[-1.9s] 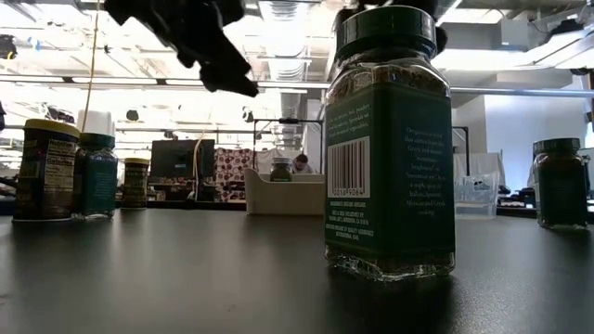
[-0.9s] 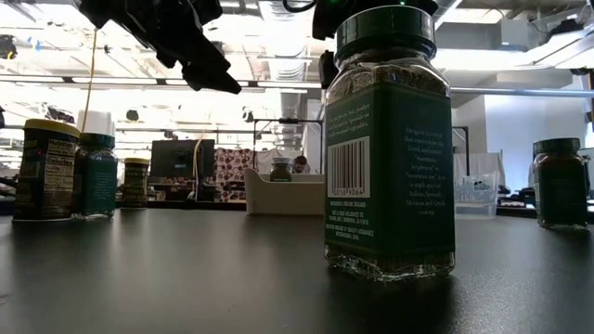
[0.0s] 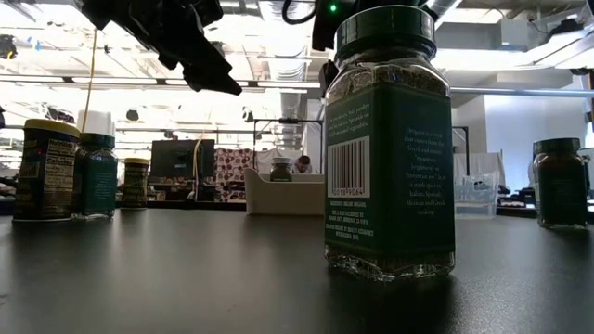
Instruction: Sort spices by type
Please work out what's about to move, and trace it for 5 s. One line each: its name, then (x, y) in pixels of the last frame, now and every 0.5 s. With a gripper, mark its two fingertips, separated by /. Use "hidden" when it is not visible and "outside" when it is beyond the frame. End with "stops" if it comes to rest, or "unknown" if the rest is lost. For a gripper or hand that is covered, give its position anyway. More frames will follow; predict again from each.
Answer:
red-lidded spice jar: hidden hidden hidden hidden (467, 122) (466, 142) (461, 171) (458, 184) (458, 191) (456, 194) (455, 195)
robot's left gripper: (237, 90)/(227, 73) (237, 89)/(227, 73) (234, 93)/(223, 77) (234, 93)/(223, 77) (237, 96)/(233, 82) stops
robot's right gripper: (361, 191)/(348, 191) (363, 191)/(350, 191) (361, 191)/(352, 191) (361, 136)/(358, 143) (432, 121)/(426, 126) (455, 162)/(454, 163) (443, 183)/(440, 181) (440, 192)/(437, 188) (442, 195)/(437, 192) (437, 199)/(431, 196) (437, 199)/(431, 196)

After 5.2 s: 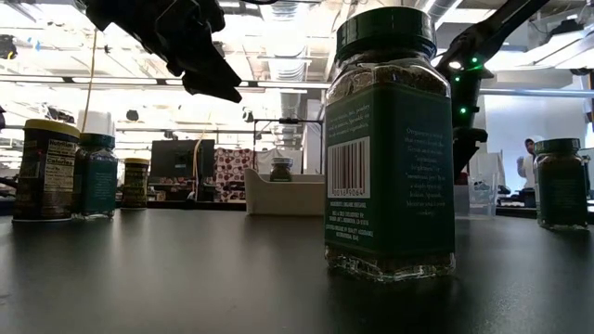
robot's left gripper: (239, 97)/(237, 84) (238, 97)/(237, 84) (238, 97)/(237, 84) (239, 97)/(237, 84) (239, 97)/(237, 84) (239, 97)/(237, 84) (234, 102)/(230, 89) (225, 109)/(231, 86) (165, 88)/(188, 69) (91, 85)/(121, 72) (67, 74)/(99, 55)
robot's right gripper: (437, 199)/(432, 196) (435, 199)/(429, 195) (437, 199)/(429, 194) (437, 189)/(430, 184) (438, 167)/(438, 163) (428, 124)/(436, 129) (402, 101)/(410, 116) (395, 115)/(404, 130) (411, 116)/(414, 131) (418, 114)/(418, 129) (416, 113)/(416, 128)

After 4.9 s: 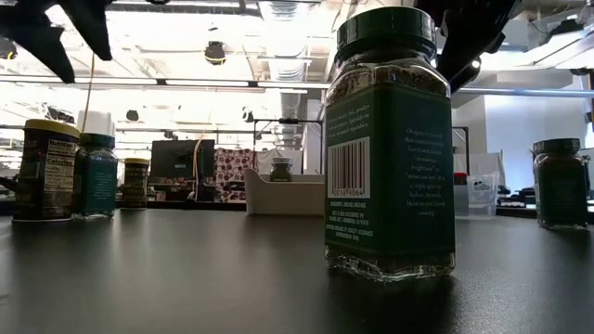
robot's left gripper: (74, 75)/(105, 57) (25, 111)/(65, 100) (3, 132)/(45, 135) outside/(39, 169) (9, 166)/(39, 172) (11, 169)/(31, 172) (15, 169)/(28, 171) (17, 171)/(24, 172) (7, 174)/(10, 175) outside outside
robot's right gripper: (417, 113)/(417, 128) (415, 111)/(415, 127) (406, 104)/(408, 122) stops

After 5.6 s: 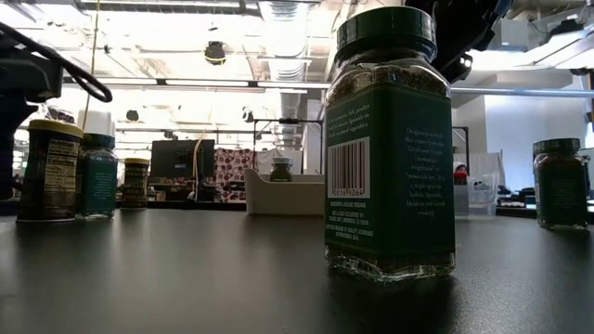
yellow-lidded spice jar: (51, 171) (51, 171) (51, 171) (53, 170) (54, 168) (64, 157) (100, 128) (239, 89) (332, 203) (338, 204) (340, 204)
robot's left gripper: outside outside/(5, 186) (1, 174)/(41, 176) (15, 180)/(52, 183) (24, 180)/(45, 182) (26, 170)/(47, 170) (86, 145)/(99, 140) (226, 109)/(234, 101) (274, 77)/(281, 64) (270, 80)/(280, 65) (268, 84)/(280, 68)
robot's right gripper: (403, 105)/(405, 122) (403, 104)/(405, 122) (403, 104)/(405, 122) (403, 104)/(405, 122) (403, 104)/(405, 122) (403, 104)/(405, 122) (402, 84)/(398, 102) (445, 64)/(433, 79) (430, 43)/(420, 68) (433, 86)/(429, 104) (410, 112)/(408, 124)

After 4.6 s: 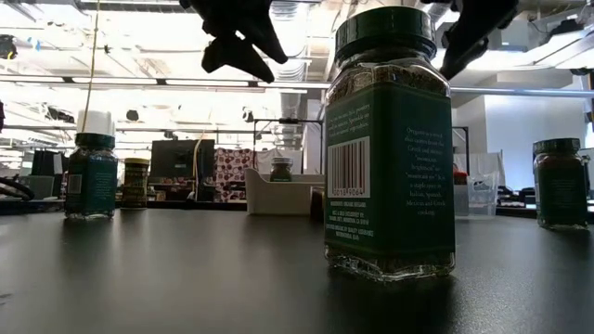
robot's left gripper: (271, 79)/(280, 65) (266, 87)/(280, 69) (259, 93)/(274, 74) (241, 137)/(252, 125) (219, 115)/(222, 99) (212, 76)/(211, 57) (196, 86)/(193, 71) stops
robot's right gripper: (431, 92)/(427, 109) (403, 107)/(402, 121) (385, 94)/(390, 115) (379, 92)/(389, 118) (355, 141)/(362, 149) (338, 193)/(345, 188) (340, 219)/(345, 210) (338, 221)/(341, 212) (337, 224)/(338, 216) (336, 222)/(336, 217) (340, 217)/(339, 212)

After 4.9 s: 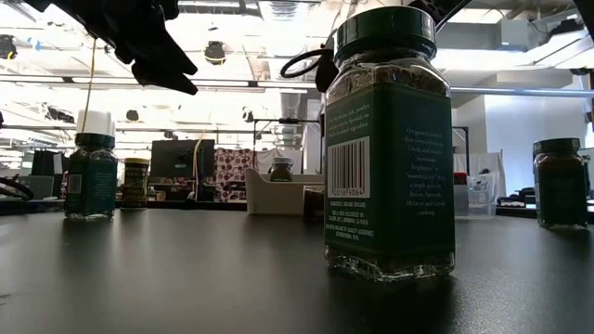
yellow-lidded spice jar: (335, 203) (343, 172) (400, 149) (434, 125) (432, 93) (430, 66) (431, 56) (432, 40) (421, 25) stops
robot's left gripper: (196, 87)/(194, 71) (198, 86)/(198, 69) (206, 85)/(208, 65) (212, 114)/(225, 94) (265, 107)/(278, 71) (366, 65)/(382, 32) (391, 61)/(407, 22) (391, 52)/(411, 16) (391, 54)/(410, 18) (390, 57)/(408, 24) (393, 51)/(404, 31)
robot's right gripper: (338, 222)/(338, 216) (357, 185)/(350, 182) (449, 163)/(434, 163) (447, 163)/(433, 163) (437, 111)/(425, 115) (446, 95)/(430, 100) (440, 84)/(428, 90) (439, 61)/(426, 70) (429, 42)/(417, 54) stops

